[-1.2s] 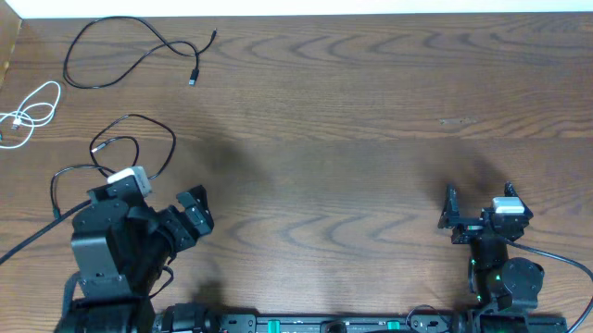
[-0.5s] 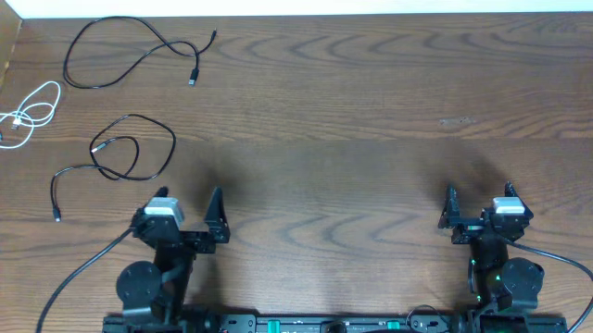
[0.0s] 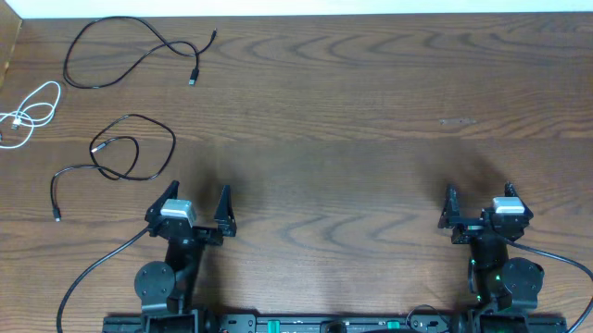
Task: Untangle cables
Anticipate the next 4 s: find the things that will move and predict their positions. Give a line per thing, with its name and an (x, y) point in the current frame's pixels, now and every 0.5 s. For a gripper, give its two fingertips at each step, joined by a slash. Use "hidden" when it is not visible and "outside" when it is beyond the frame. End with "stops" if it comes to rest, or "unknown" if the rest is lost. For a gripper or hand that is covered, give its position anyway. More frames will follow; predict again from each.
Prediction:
robot's left gripper: (179, 181)/(227, 187) (181, 184)/(229, 190) (173, 187)/(221, 188) (168, 188)/(217, 187) stops

